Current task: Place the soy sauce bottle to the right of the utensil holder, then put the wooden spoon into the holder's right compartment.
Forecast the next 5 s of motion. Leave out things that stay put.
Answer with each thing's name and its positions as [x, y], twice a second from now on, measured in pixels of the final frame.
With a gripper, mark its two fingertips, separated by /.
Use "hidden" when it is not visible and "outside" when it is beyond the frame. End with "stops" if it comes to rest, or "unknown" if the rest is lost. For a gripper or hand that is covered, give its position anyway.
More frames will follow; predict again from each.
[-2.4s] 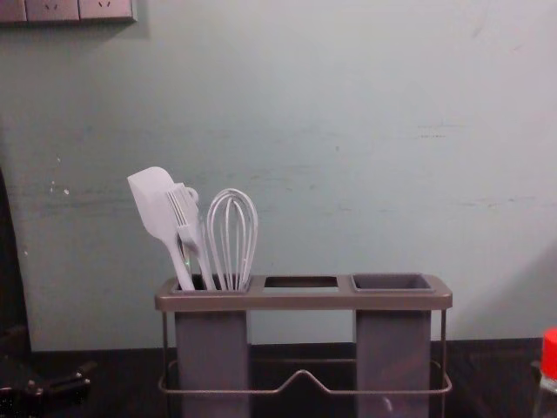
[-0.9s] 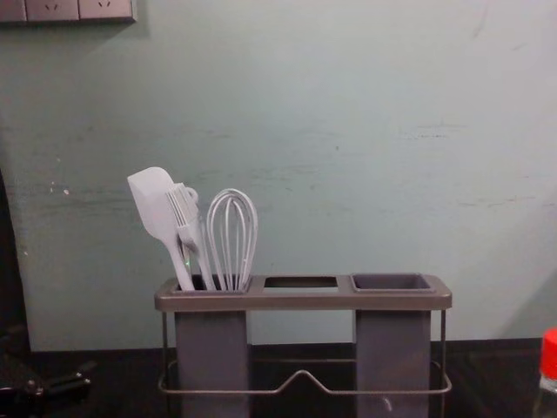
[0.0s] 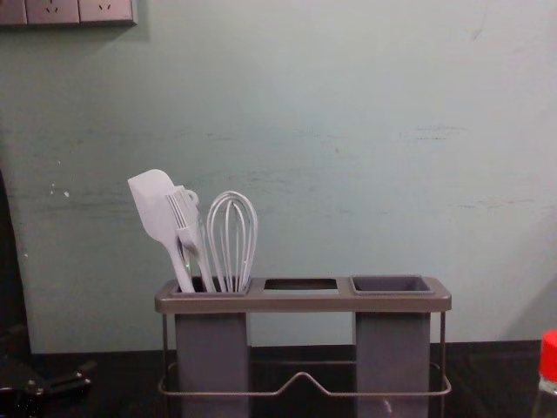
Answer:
red-capped soy sauce bottle: [549, 380] [549, 380] [549, 380] [549, 380] [551, 380] [553, 382] [554, 380] [544, 358] [518, 347] [500, 349] [492, 353]
right gripper: outside outside outside [523, 384]/[555, 368] [534, 377]/[555, 364] [548, 357]/[555, 348] outside [540, 285]/[555, 279] [504, 283]/[533, 276] [483, 288]/[516, 281] [477, 286]/[511, 273]

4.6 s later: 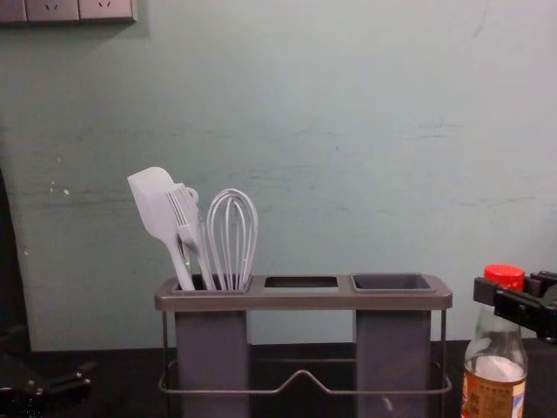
right gripper: [480, 290]/[513, 283] [477, 285]/[511, 271] [516, 194]/[555, 179] [474, 313]/[525, 265] outside outside outside outside outside outside outside

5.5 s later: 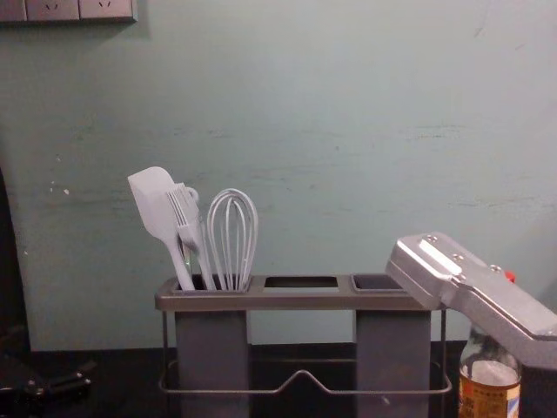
wooden spoon: hidden hidden [420, 411] [440, 379] [474, 327] [507, 274] [502, 268] [473, 226] [402, 155] [375, 126] [371, 137]
right gripper: outside outside outside outside outside [445, 255]/[520, 215] [438, 243]/[514, 205] [404, 178]/[477, 148] [341, 96]/[405, 76] [320, 75]/[382, 56] [322, 89]/[382, 69]

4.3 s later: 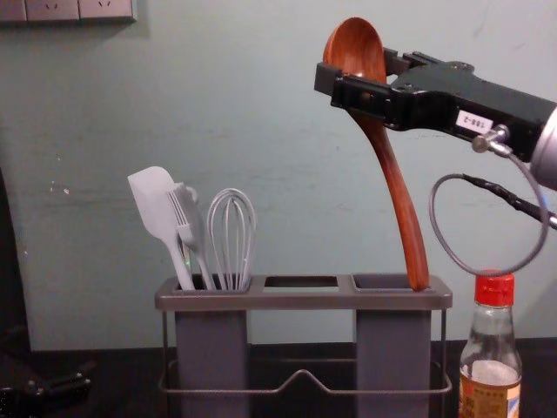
wooden spoon: [378, 131] [371, 120] [372, 162] [377, 207] [387, 239] [409, 261] [414, 266] stops
right gripper: [321, 77]/[383, 59] [319, 71]/[379, 51] [325, 117]/[385, 95] [334, 167]/[394, 144] [349, 185]/[412, 161] [365, 133]/[433, 110] [392, 82]/[465, 61] [480, 82]/[518, 68] outside outside outside

